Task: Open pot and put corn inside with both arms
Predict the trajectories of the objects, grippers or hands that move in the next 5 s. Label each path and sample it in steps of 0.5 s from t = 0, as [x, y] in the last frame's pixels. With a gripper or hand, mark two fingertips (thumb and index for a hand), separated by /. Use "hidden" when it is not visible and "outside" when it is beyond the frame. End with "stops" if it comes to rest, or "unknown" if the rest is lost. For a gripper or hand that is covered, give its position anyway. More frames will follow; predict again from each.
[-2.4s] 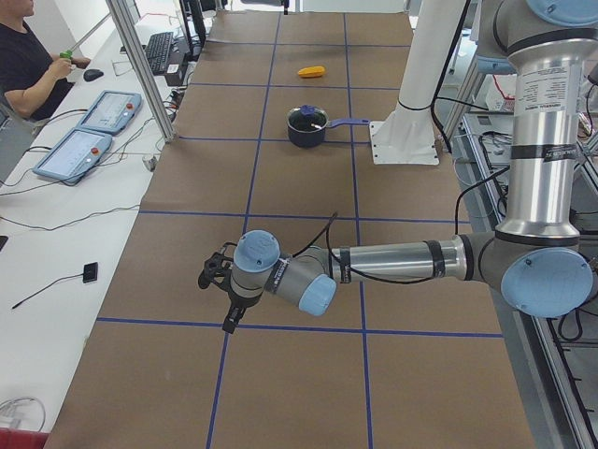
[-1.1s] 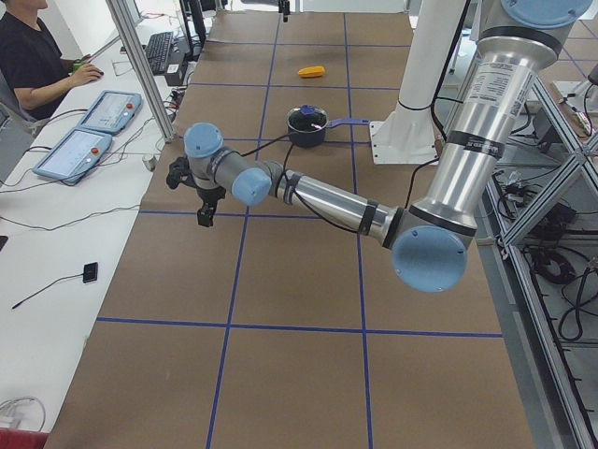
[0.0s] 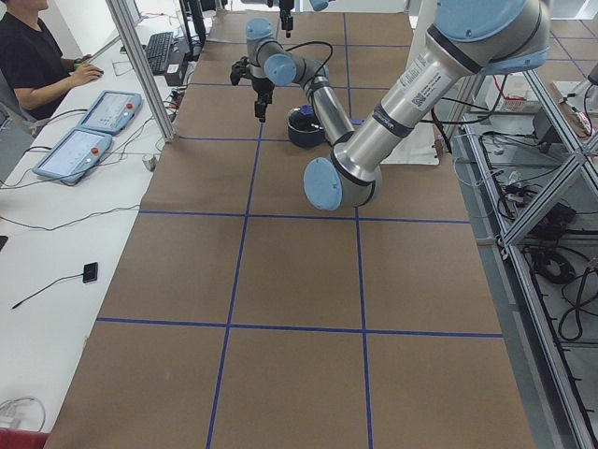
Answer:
left gripper: [260, 122]/[263, 120] [281, 110]/[283, 108] [296, 103]/[298, 100] [296, 105]/[298, 102] [296, 107]/[298, 104] [296, 108]/[298, 105] [295, 110]/[297, 107] [295, 112]/[297, 109] [298, 113]/[300, 109] [302, 113]/[303, 109] [304, 114]/[306, 110]
right gripper: [287, 37]/[289, 35] [298, 50]/[300, 46] [307, 60]/[309, 56] [309, 65]/[311, 62] [310, 70]/[312, 66] stops
human hand on the right: [83, 61]/[91, 56] [85, 60]/[93, 53] [85, 60]/[93, 52] [82, 63]/[89, 58] [82, 63]/[89, 59] [87, 59]/[96, 50] [88, 53]/[95, 48] [95, 47]/[101, 45] [123, 45]/[134, 42] [151, 42]/[167, 39] [152, 42]/[168, 39]

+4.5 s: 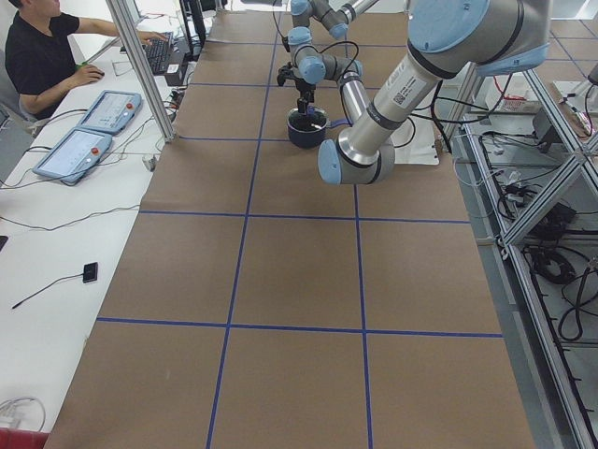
glass lid with blue knob: [307, 118] [307, 118] [307, 117] [307, 115] [299, 115] [290, 118] [281, 134] [271, 161] [265, 195] [273, 213] [280, 230]
left gripper: [302, 113]/[304, 109] [304, 114]/[306, 110] [306, 113]/[307, 109] [306, 111]/[307, 107] [297, 110]/[300, 107] [288, 113]/[291, 109] [280, 130]/[283, 125] [268, 157]/[273, 153] [259, 191]/[266, 187] [264, 211]/[270, 205] [268, 230]/[275, 224]
right gripper: [309, 74]/[311, 69] [309, 74]/[311, 69] [309, 74]/[311, 69] [308, 74]/[310, 69] [303, 73]/[305, 69] [299, 74]/[301, 70] [305, 85]/[307, 81] [309, 94]/[313, 92] [308, 99]/[313, 97] [295, 91]/[299, 89] [281, 83]/[285, 81]
human hand on the left: [94, 66]/[105, 73] [94, 66]/[105, 73] [94, 66]/[105, 73] [94, 66]/[105, 73] [100, 64]/[110, 67] [104, 59]/[113, 57] [93, 42]/[99, 35] [63, 22]/[63, 15] [45, 12]/[42, 4] [65, 30]/[66, 25] [86, 48]/[90, 46]
human hand on the right: [152, 42]/[168, 39] [152, 42]/[168, 39] [131, 41]/[144, 38] [94, 39]/[102, 36] outside outside outside outside outside outside outside

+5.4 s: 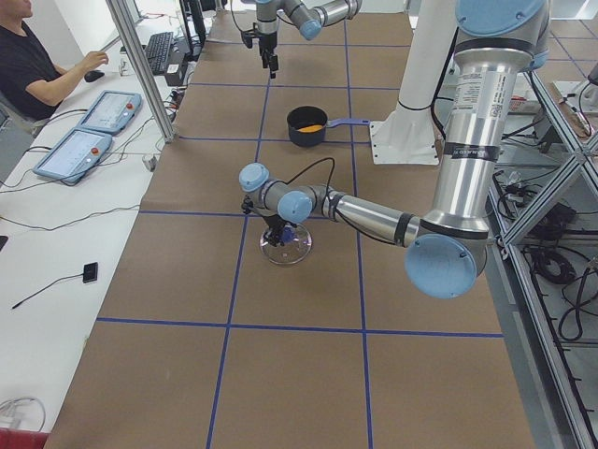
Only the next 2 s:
left gripper: [272, 244]/[278, 238] [260, 270]/[266, 263] [247, 295]/[253, 289] [238, 318]/[243, 312] [245, 327]/[249, 321]
right gripper: [271, 78]/[275, 75] [263, 60]/[266, 57] [254, 42]/[258, 40] [250, 25]/[253, 24] [265, 16]/[267, 14]
human hand on the left: [101, 62]/[108, 62] [102, 66]/[110, 67] [102, 70]/[112, 72] [99, 74]/[110, 77] [77, 72]/[84, 77]

